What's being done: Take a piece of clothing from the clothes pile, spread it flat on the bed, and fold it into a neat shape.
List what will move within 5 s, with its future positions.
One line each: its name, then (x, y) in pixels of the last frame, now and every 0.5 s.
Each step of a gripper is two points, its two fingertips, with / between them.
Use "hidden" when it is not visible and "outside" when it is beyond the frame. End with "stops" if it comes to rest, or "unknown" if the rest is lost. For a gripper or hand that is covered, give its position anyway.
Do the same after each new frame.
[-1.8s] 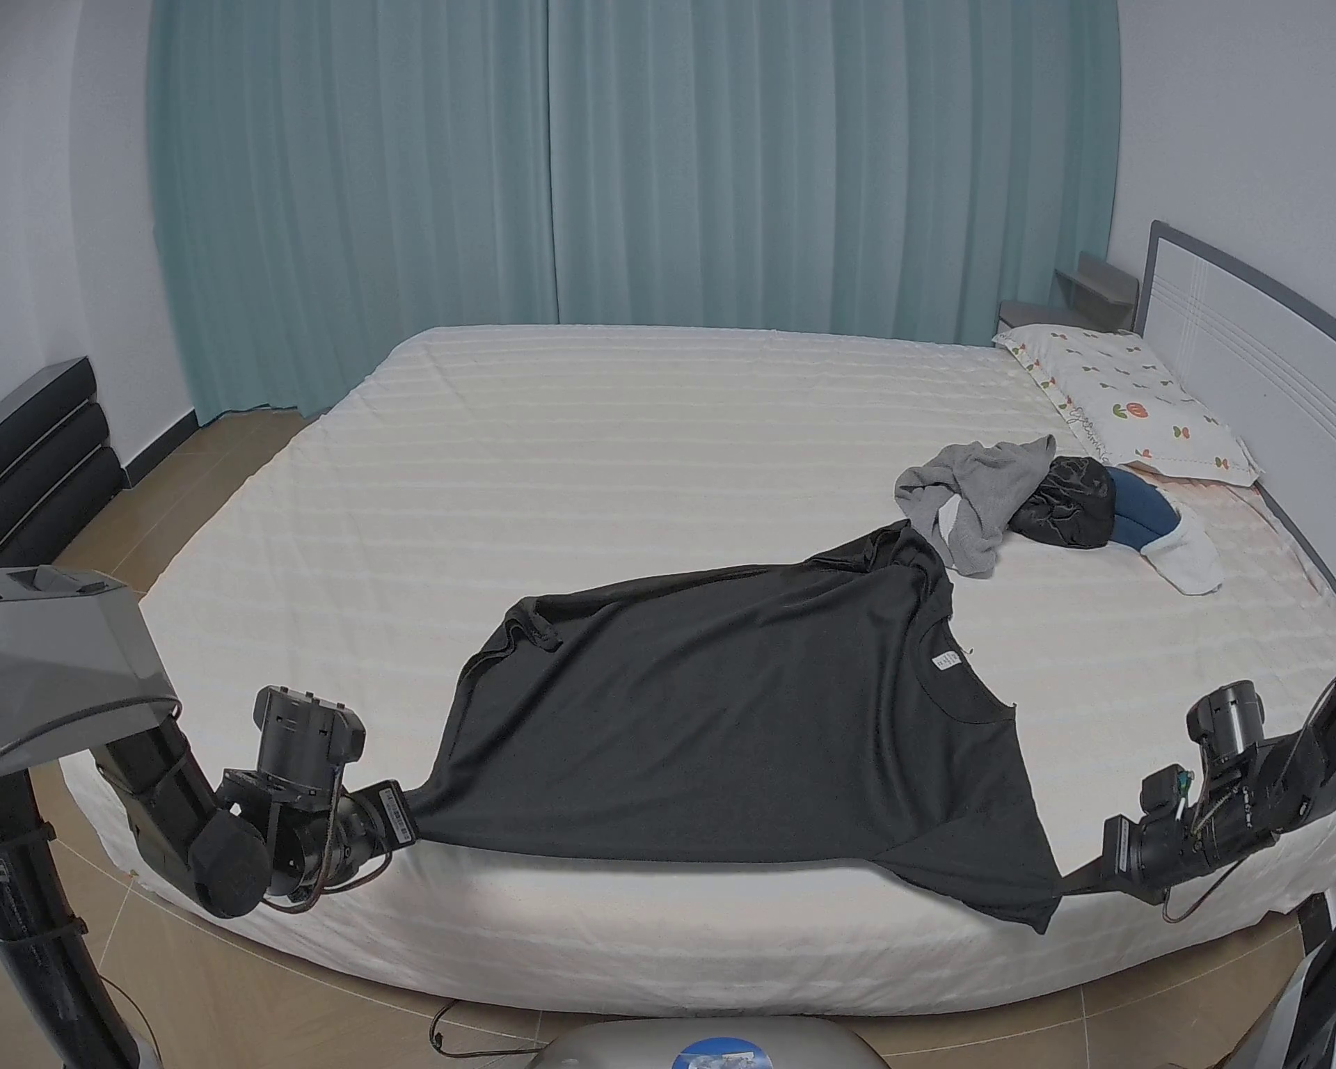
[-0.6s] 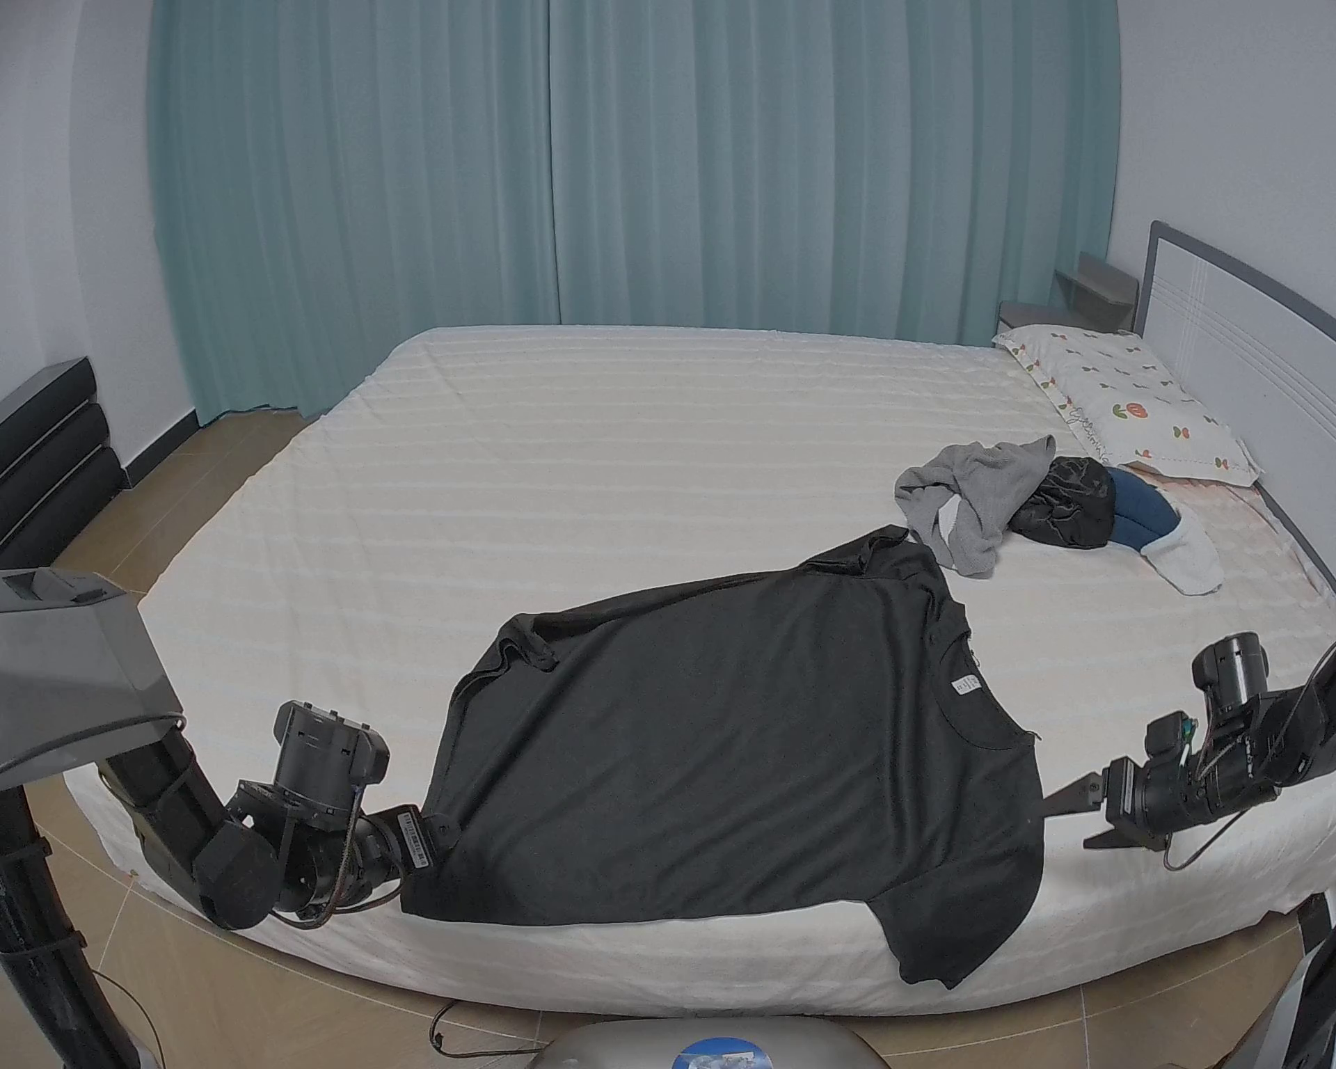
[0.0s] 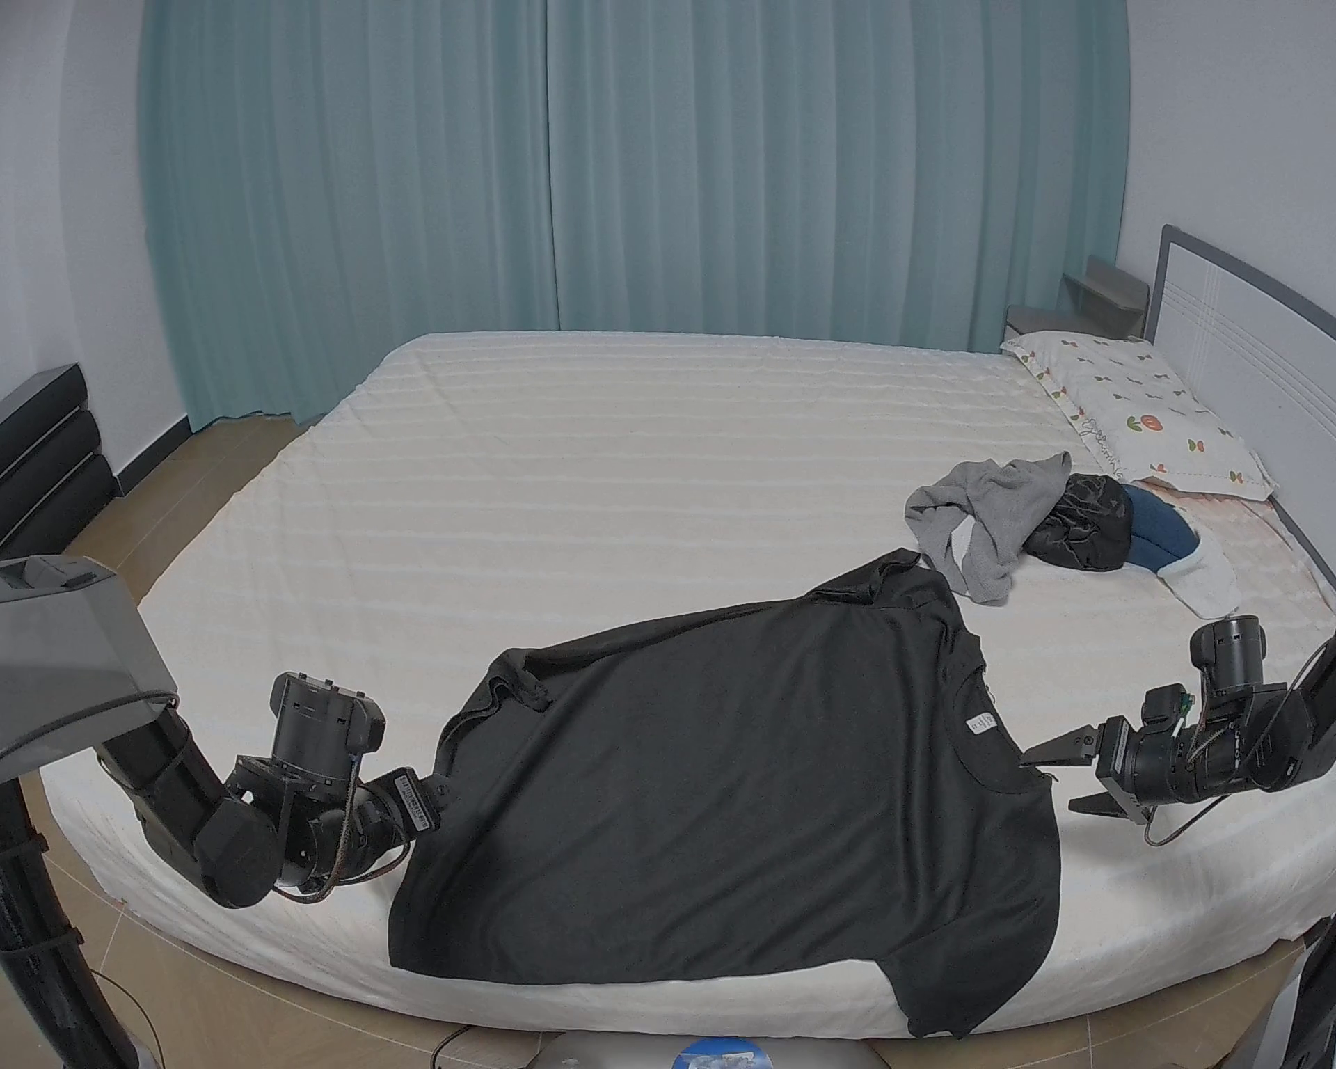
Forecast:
robot's left gripper: (365, 830)/(453, 793) (388, 761)/(472, 712) (447, 707)/(535, 676) (458, 698)/(543, 672) (414, 631)/(493, 609) (402, 625)/(473, 590) (456, 676)/(540, 655) (442, 691)/(527, 679) (369, 614)/(444, 590) (408, 631)/(474, 590) (435, 648)/(498, 602)
robot's right gripper: (1028, 751)/(1074, 795) (1020, 760)/(1066, 804) (1012, 772)/(1060, 813) (1010, 777)/(1058, 818) (1006, 775)/(1054, 816) (1002, 780)/(1051, 821) (1000, 784)/(1049, 824) stops

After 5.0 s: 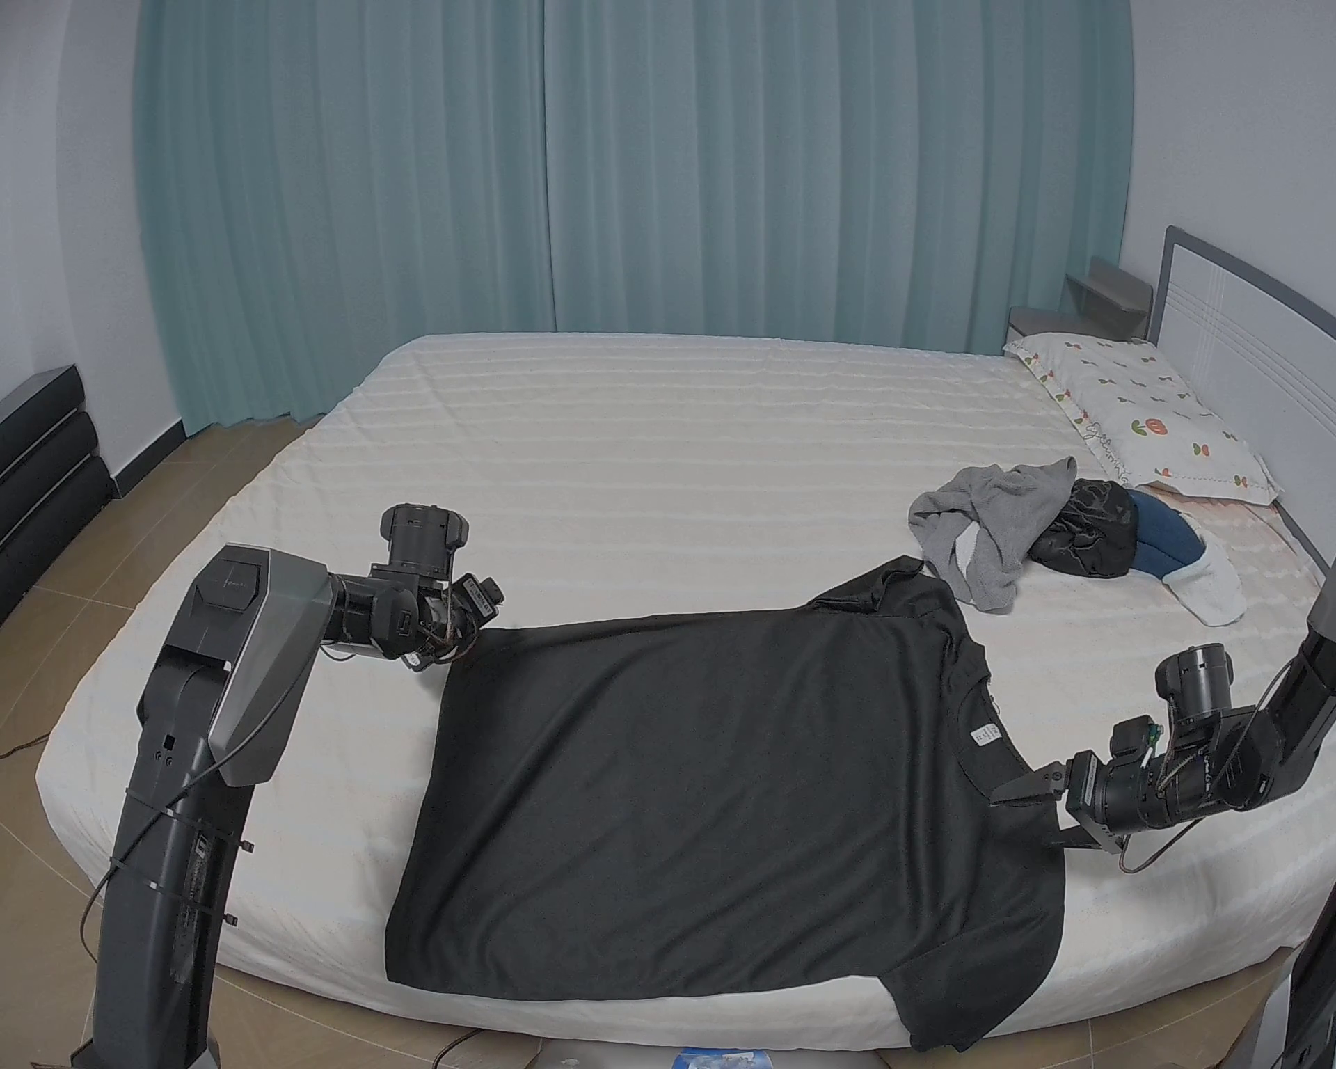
black T-shirt: (741, 806) (737, 803) (731, 799) (725, 794) (724, 793) (728, 784) (734, 769) (736, 770) (737, 776) (739, 781) (728, 771)
robot's left gripper: (435, 648)/(498, 602) (460, 637)/(464, 635) (441, 601)/(444, 599) (431, 577)/(435, 574) (432, 576)/(435, 573) (426, 544)/(430, 542) (431, 554)/(435, 551) (409, 600)/(476, 563) (400, 614)/(466, 565) (409, 726)/(480, 663) (426, 835)/(493, 764)
robot's right gripper: (996, 790)/(1046, 830) (1000, 725)/(1047, 771) (965, 602)/(1016, 646) (921, 566)/(971, 605) (929, 605)/(937, 611) (961, 545)/(963, 547) (964, 538)/(967, 541) (946, 537)/(990, 578) (982, 590)/(1025, 641) (1016, 689)/(1058, 749) (1031, 741)/(1067, 800)

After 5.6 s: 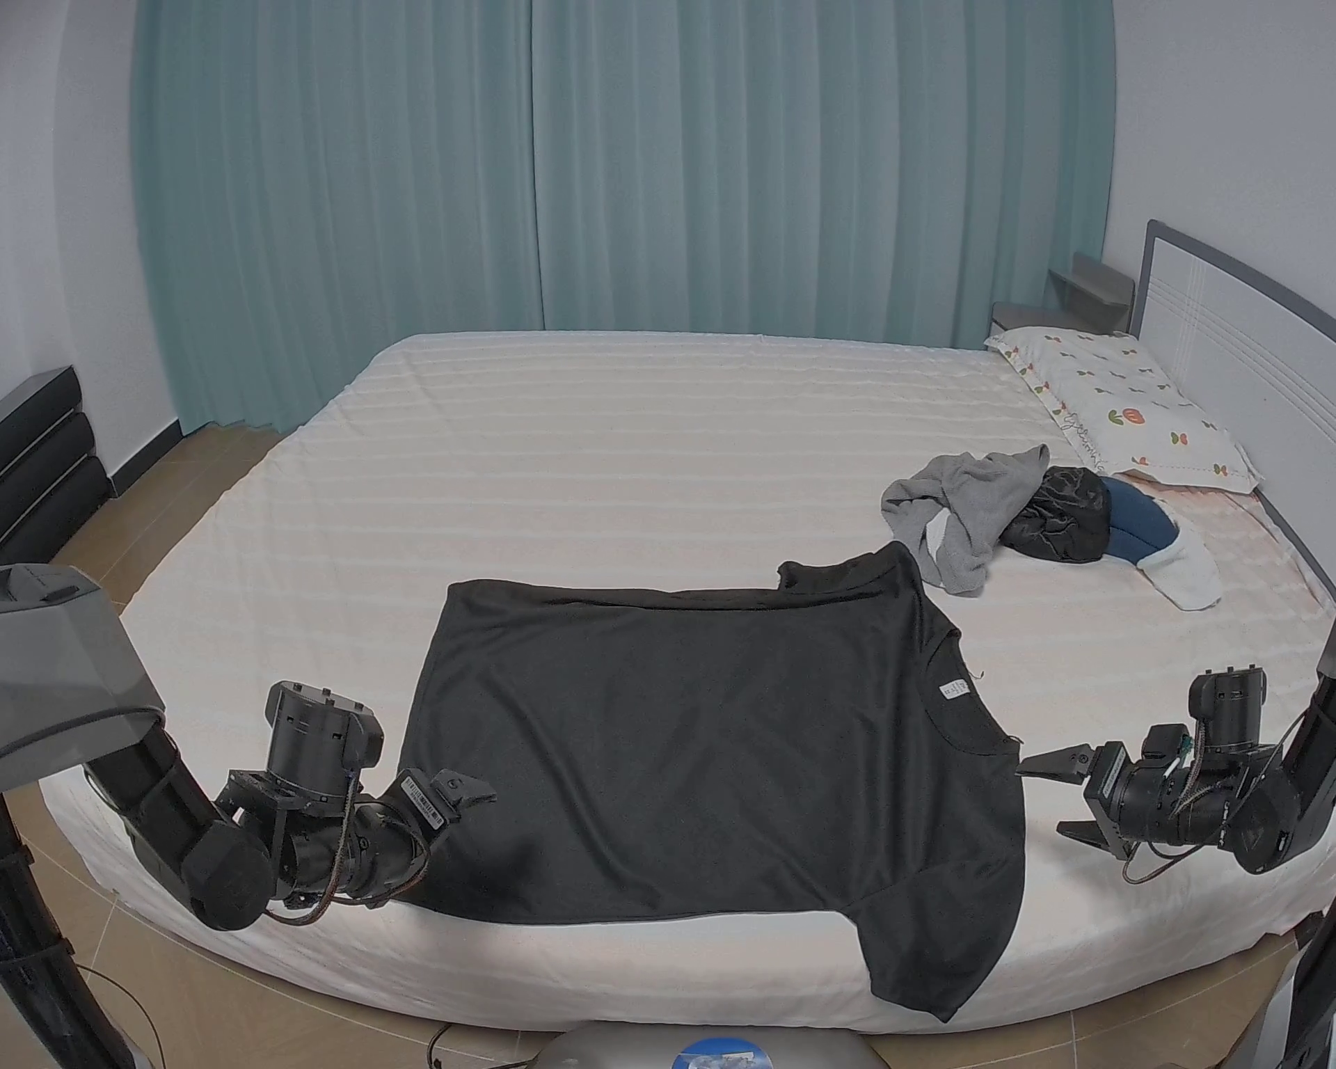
black T-shirt: (712, 756) (690, 749) (689, 727) (689, 713) (689, 710) (686, 710) stops
robot's left gripper: (424, 866)/(490, 796) (416, 871)/(482, 801) (379, 862)/(442, 793) (358, 866)/(417, 800) (371, 831)/(402, 796) (371, 838)/(374, 835) (367, 837)/(370, 834) (365, 836)/(369, 833) (365, 834)/(368, 830) (365, 825)/(368, 822) (364, 823)/(367, 820)
robot's right gripper: (1026, 758)/(1063, 816) (1018, 774)/(1058, 829) (1014, 781)/(1054, 835) (1009, 786)/(1050, 840) (999, 794)/(1042, 845) (986, 805)/(1031, 853) (952, 778)/(1000, 822) (943, 766)/(992, 809) (970, 757)/(973, 759) (967, 711)/(970, 713) (948, 699)/(986, 734)

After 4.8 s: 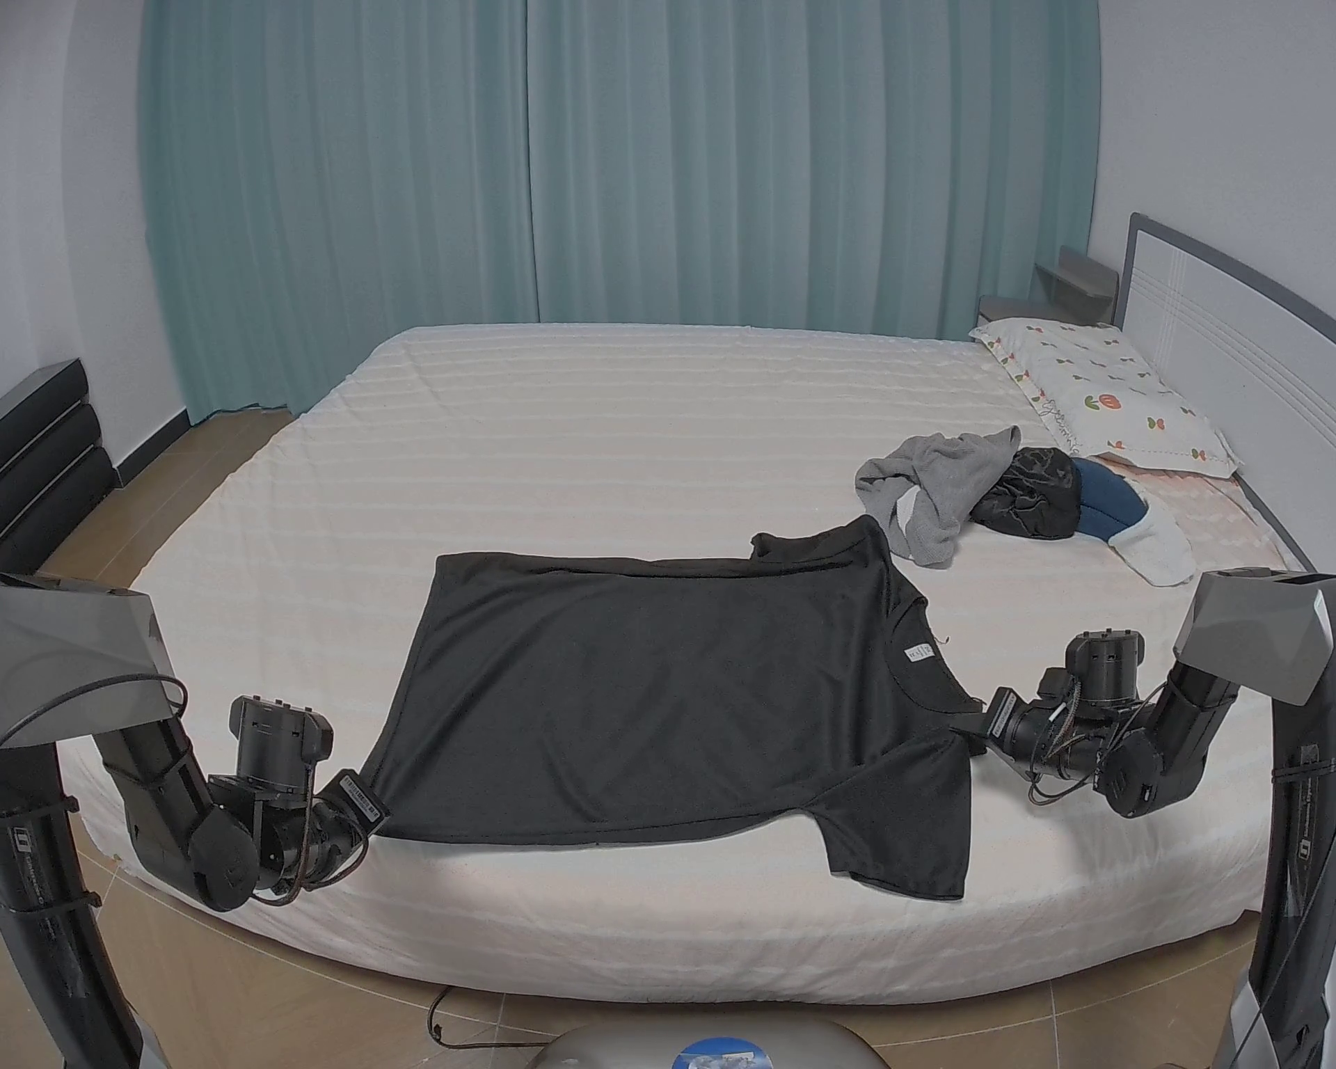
black T-shirt: (681, 701) (681, 701) (681, 701) (681, 701) (681, 701) (684, 710) (691, 725) (697, 740) (700, 754) (701, 769) (702, 780)
robot's left gripper: (364, 823)/(367, 820) (364, 823)/(368, 819) (364, 821)/(367, 818) (365, 821)/(368, 818) (364, 821)/(367, 818) (365, 827)/(369, 824) (356, 840)/(360, 838) (358, 877)/(363, 875) (354, 905)/(359, 904) (349, 932)/(354, 931) (343, 945)/(349, 945)
robot's right gripper: (961, 713)/(967, 720) (962, 702)/(1004, 748) (944, 767)/(988, 803) (925, 785)/(970, 818) (928, 797)/(955, 813) (960, 815)/(962, 817) (990, 856)/(993, 858) (1005, 900)/(1008, 901) (1010, 934)/(1013, 934) (1013, 945)/(1017, 944) (1022, 963)/(1026, 962)

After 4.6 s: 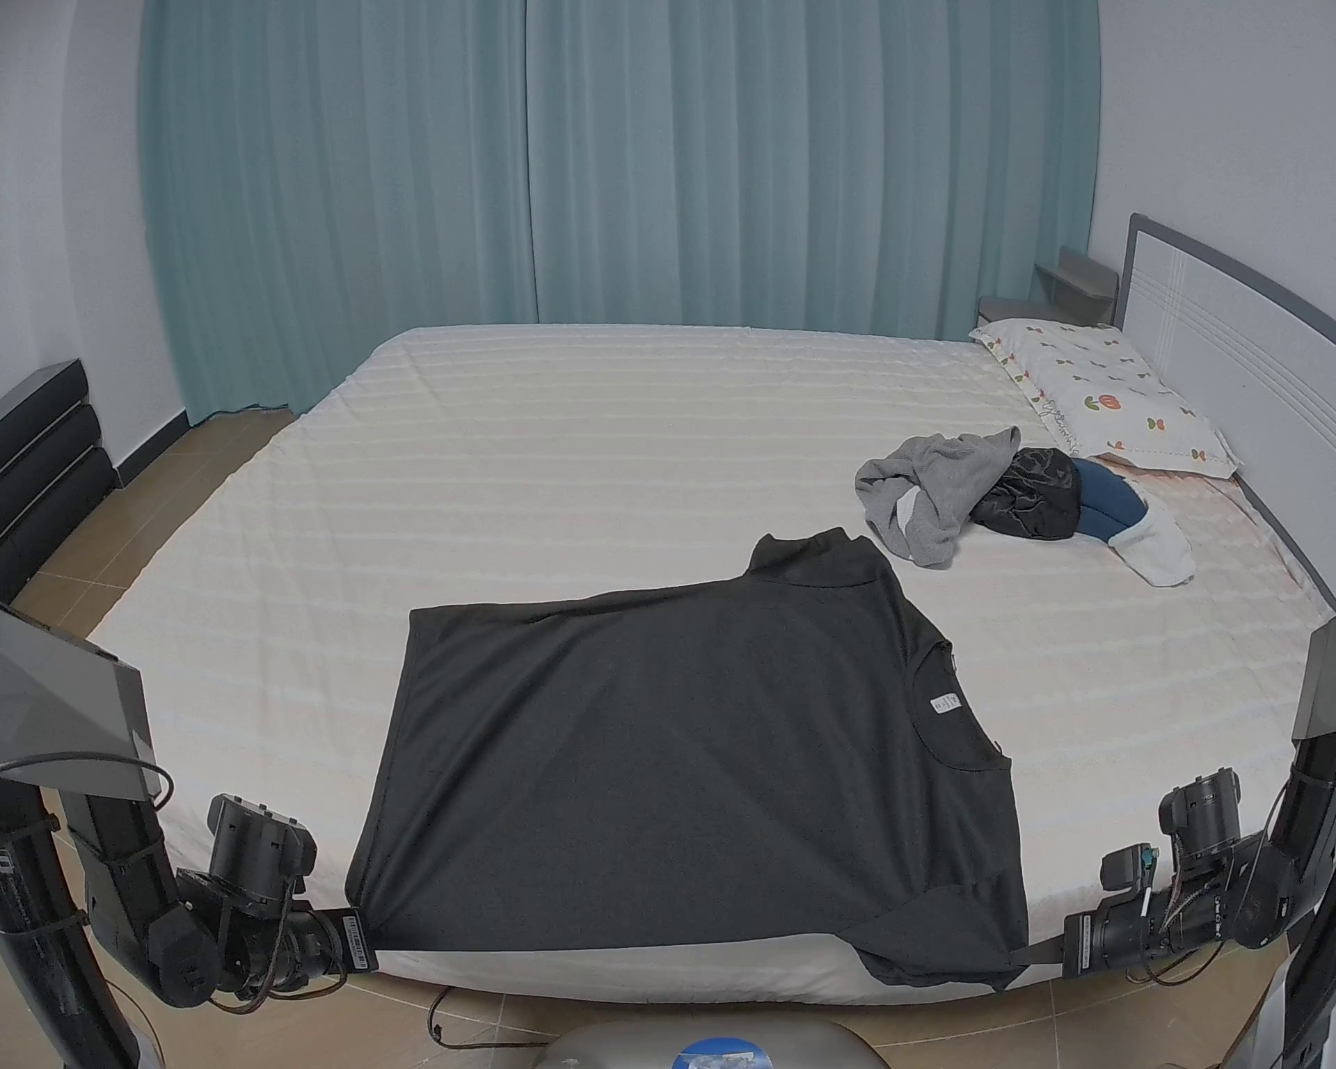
black T-shirt: (701, 773) (703, 782) (704, 777) (707, 751) (707, 740) (704, 739) (699, 737) stops
robot's left gripper: (349, 936)/(354, 935) (343, 947)/(348, 947) (337, 901)/(342, 901) (334, 800)/(339, 798) (324, 821)/(329, 820) (345, 791)/(350, 790) (366, 779)/(371, 778) (367, 785)/(397, 775) (318, 779)/(393, 738) (321, 794)/(384, 733) (324, 790)/(384, 726)
robot's right gripper: (1015, 948)/(1018, 948) (1025, 966)/(1029, 965) (1036, 919)/(1039, 917) (1036, 811)/(1039, 811) (1036, 789)/(1040, 789) (1020, 755)/(1023, 755) (987, 735)/(990, 736) (952, 731)/(987, 738) (959, 706)/(1014, 747) (975, 709)/(1020, 764) (971, 720)/(1017, 773)

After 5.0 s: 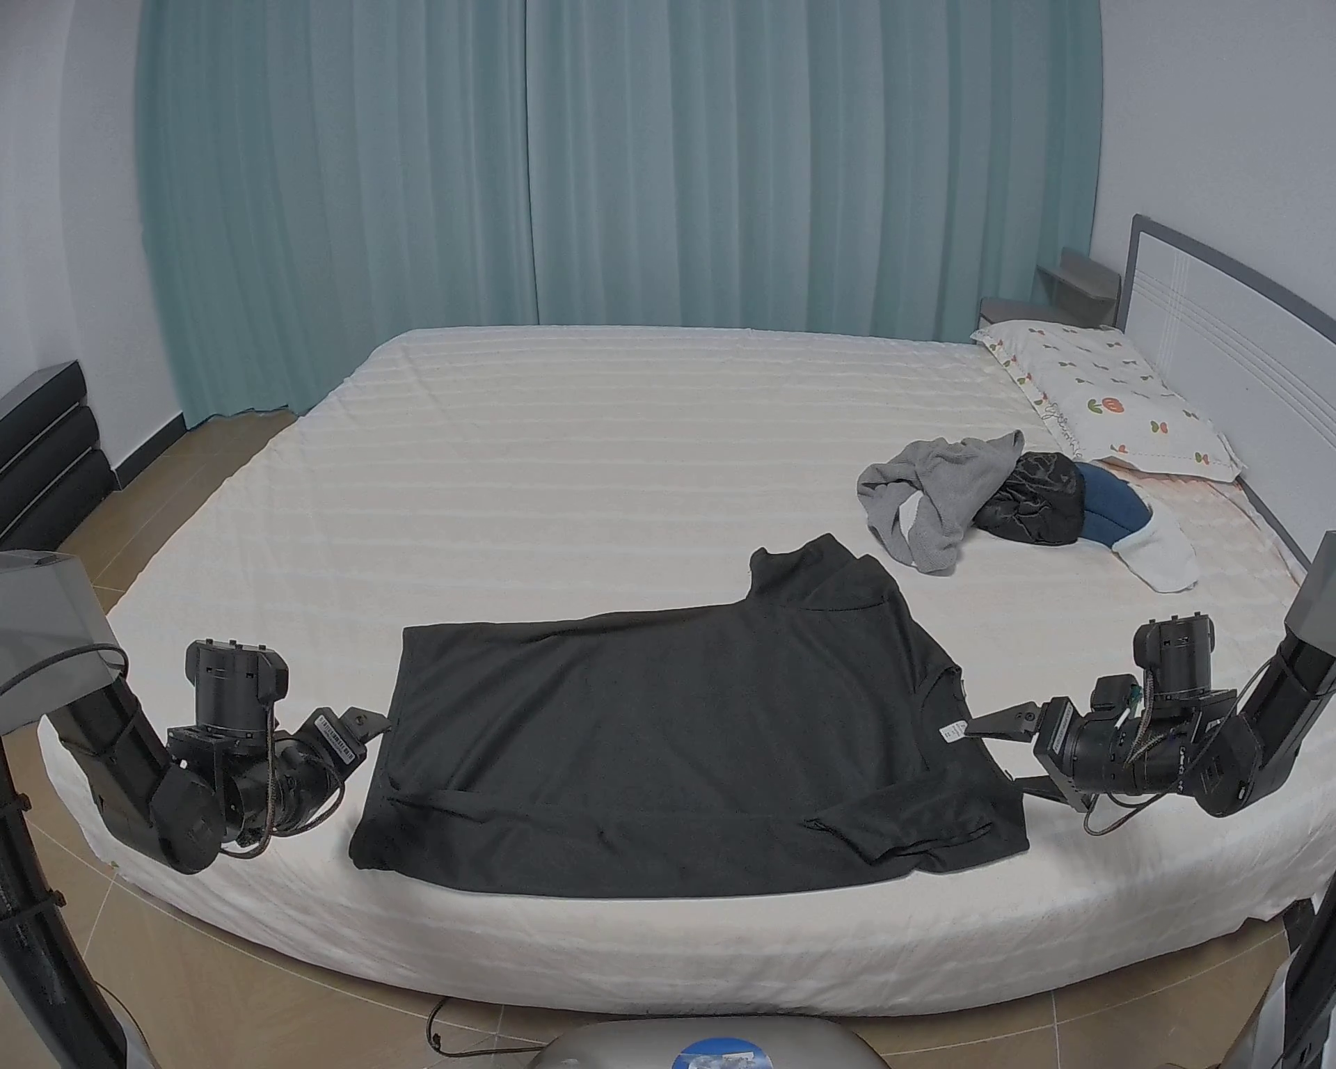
black T-shirt: (697, 747) (697, 777) stops
robot's left gripper: (324, 790)/(384, 726) (347, 824)/(407, 765) (352, 819)/(411, 765) (367, 816)/(371, 813) (358, 808)/(361, 804) (360, 807)/(363, 803) (358, 804)/(361, 800) (351, 801)/(354, 798) (331, 805)/(334, 801) (316, 820)/(319, 816) (320, 837)/(323, 833)
robot's right gripper: (971, 720)/(1017, 773) (967, 727)/(1014, 779) (961, 721)/(1010, 765) (958, 735)/(1009, 777) (943, 736)/(996, 768) (934, 765)/(986, 793) (952, 793)/(959, 797) (974, 777)/(977, 779) (1020, 768)/(1022, 769) (1043, 771)/(1046, 773) (1054, 781)/(1056, 783)

